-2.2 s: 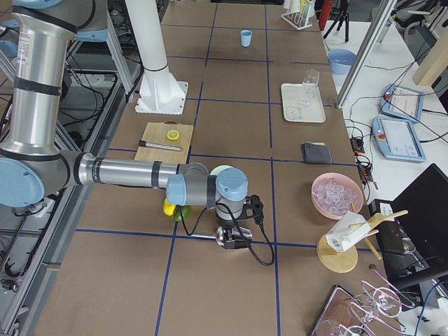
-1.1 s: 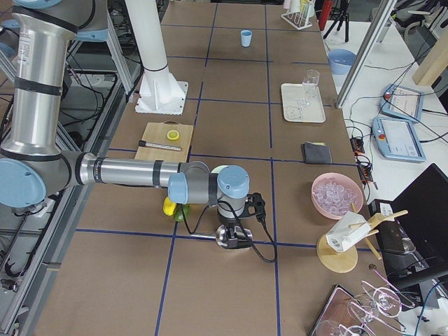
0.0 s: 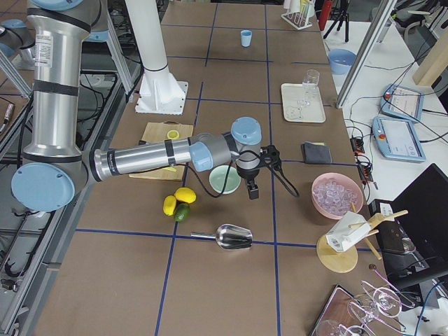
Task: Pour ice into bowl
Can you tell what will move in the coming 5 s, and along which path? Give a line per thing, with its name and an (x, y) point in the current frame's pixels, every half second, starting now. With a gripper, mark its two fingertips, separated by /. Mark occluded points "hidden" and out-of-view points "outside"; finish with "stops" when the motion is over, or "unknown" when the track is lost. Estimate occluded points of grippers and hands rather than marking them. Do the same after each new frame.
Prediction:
light green bowl: (225, 179) (225, 179) (225, 179) (225, 180) (225, 180) (231, 157) (237, 131) (242, 107) (242, 97) (242, 87) (241, 85)
robot's right gripper: (245, 176)/(251, 196) (234, 167)/(239, 184) (226, 179)/(229, 194) (224, 188)/(227, 201) (226, 191)/(227, 196) (228, 179)/(229, 180) (239, 142)/(239, 143) (240, 114)/(241, 115) (236, 94)/(236, 95) (240, 88)/(240, 89) (239, 93)/(239, 94)

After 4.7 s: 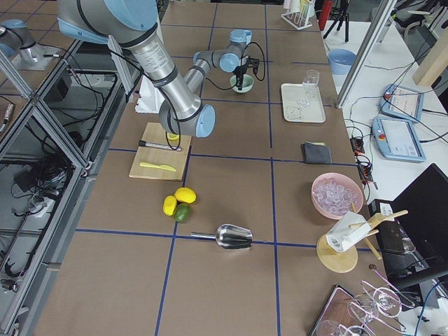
robot's left gripper: outside outside outside outside outside outside outside (260, 1)/(255, 6) (257, 8)/(252, 14) (252, 16)/(249, 22) (248, 22)/(246, 28)
robot's right gripper: (240, 90)/(240, 91) (239, 94)/(239, 95) (248, 87)/(247, 94) (260, 91)/(261, 104) (271, 133)/(278, 148) (264, 168)/(271, 187) (253, 187)/(257, 209) (249, 191)/(254, 213) (244, 198)/(247, 220) (242, 200)/(245, 222) (242, 200)/(245, 223)

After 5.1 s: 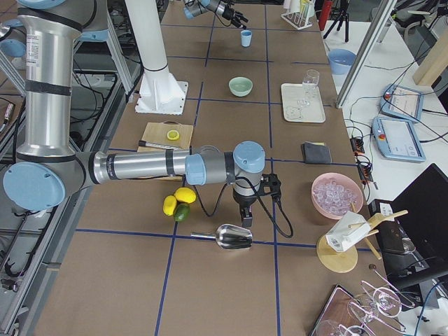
robot's left gripper: (247, 23)/(245, 29) (244, 26)/(243, 33) (243, 31)/(242, 38) (243, 36)/(242, 43) (244, 36)/(242, 44) (245, 36)/(244, 43) (247, 37)/(246, 44) (250, 38)/(249, 45) (251, 40)/(250, 47) stops

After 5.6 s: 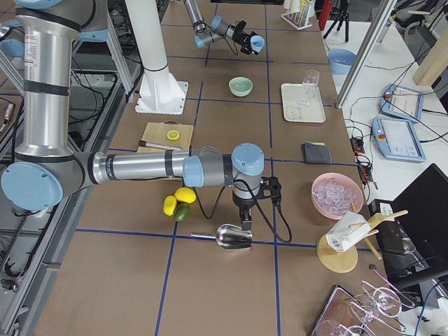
light blue cup: (257, 44) (259, 53) (254, 60) (249, 66) (247, 68) (247, 69) (248, 68) (249, 65) (250, 61) (253, 51) (256, 42)
robot's left gripper: (262, 47)/(258, 55) (265, 55)/(259, 64) (261, 60)/(255, 70) (256, 64)/(251, 73) (256, 65)/(252, 72) (256, 66)/(253, 71) (256, 65)/(253, 70) (256, 63)/(254, 68) (260, 60)/(255, 68) (263, 55)/(256, 64) (261, 45)/(255, 53)
robot's right gripper: (242, 203)/(245, 227) (241, 207)/(242, 231) (239, 209)/(240, 233) (238, 211)/(238, 235) (237, 212)/(237, 236) (237, 213)/(236, 237) (236, 213)/(236, 238) stops

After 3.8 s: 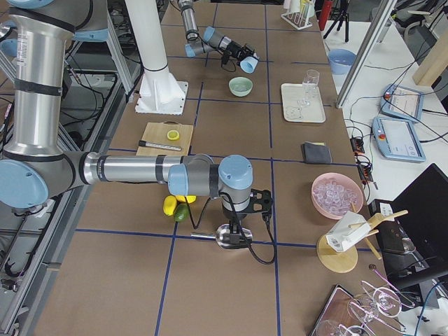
light blue cup: (249, 64) (252, 54) (255, 44) (255, 36) (253, 30) (251, 27) (250, 28) (248, 32) (246, 35) stops
robot's left gripper: (258, 60)/(254, 68) (263, 57)/(257, 66) (262, 47)/(256, 56) (255, 42)/(251, 46) (252, 37)/(250, 40) (254, 31)/(254, 35) (251, 34)/(250, 38) (249, 38)/(249, 42) (247, 41)/(247, 46) stops

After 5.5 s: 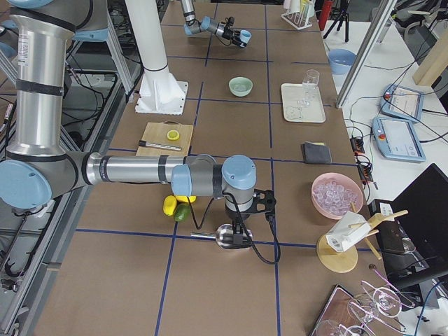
robot's left gripper: (246, 41)/(246, 46) (246, 39)/(245, 45) (246, 38)/(245, 43) (246, 37)/(245, 42) (246, 35)/(245, 41) (246, 34)/(245, 40) (245, 34)/(244, 39) (246, 28)/(243, 34) (248, 26)/(243, 32) (259, 20)/(253, 28) (271, 0)/(265, 11)

